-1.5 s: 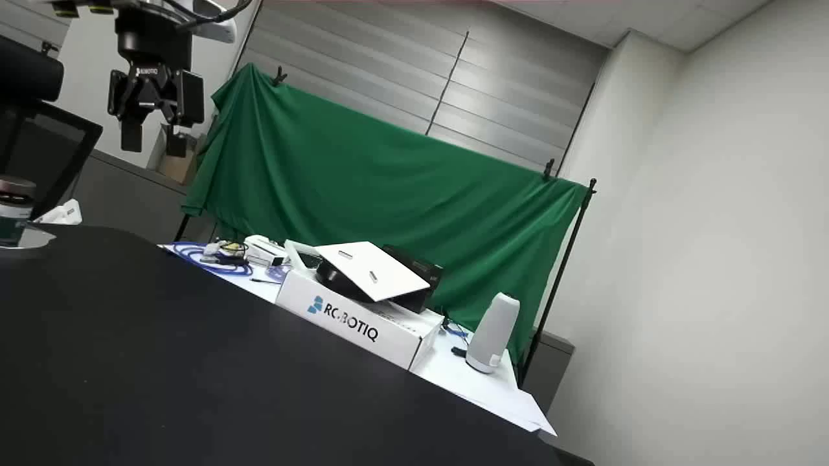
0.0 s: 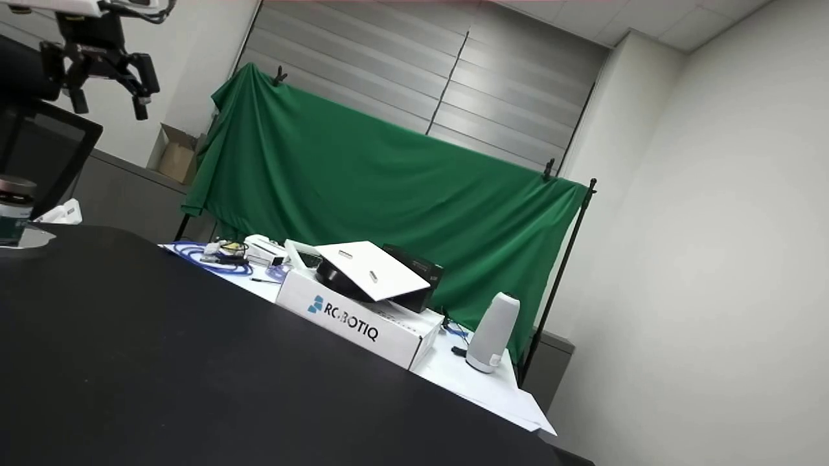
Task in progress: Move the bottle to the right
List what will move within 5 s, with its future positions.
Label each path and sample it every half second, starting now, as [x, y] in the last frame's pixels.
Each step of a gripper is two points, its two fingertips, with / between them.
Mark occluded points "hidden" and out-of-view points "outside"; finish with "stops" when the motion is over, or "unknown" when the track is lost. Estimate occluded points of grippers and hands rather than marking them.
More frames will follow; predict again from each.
dark bottle with green label: [10, 211] [10, 211] [10, 211] [10, 211] [10, 211] [10, 211] [10, 211] [10, 211] [11, 211] [14, 212] [30, 203]
gripper: [140, 119]/[84, 113] [100, 128]/[38, 120] [109, 138]/[48, 129] [120, 163]/[63, 150] [63, 166]/outside [56, 179]/outside [55, 180]/outside [53, 184]/outside [47, 191]/outside [39, 196]/outside [54, 191]/[14, 182]

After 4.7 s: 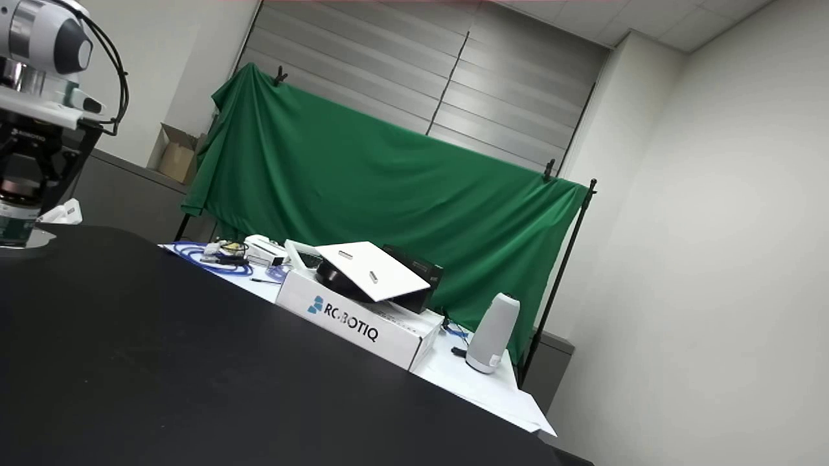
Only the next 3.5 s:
dark bottle with green label: [16, 212] [37, 199] [41, 194] [6, 210] [0, 226] [1, 255] [1, 271] [0, 282]
gripper: [40, 196]/outside [63, 185]/[23, 177] [68, 175]/[24, 167] [21, 172]/outside outside [3, 222]/outside outside outside

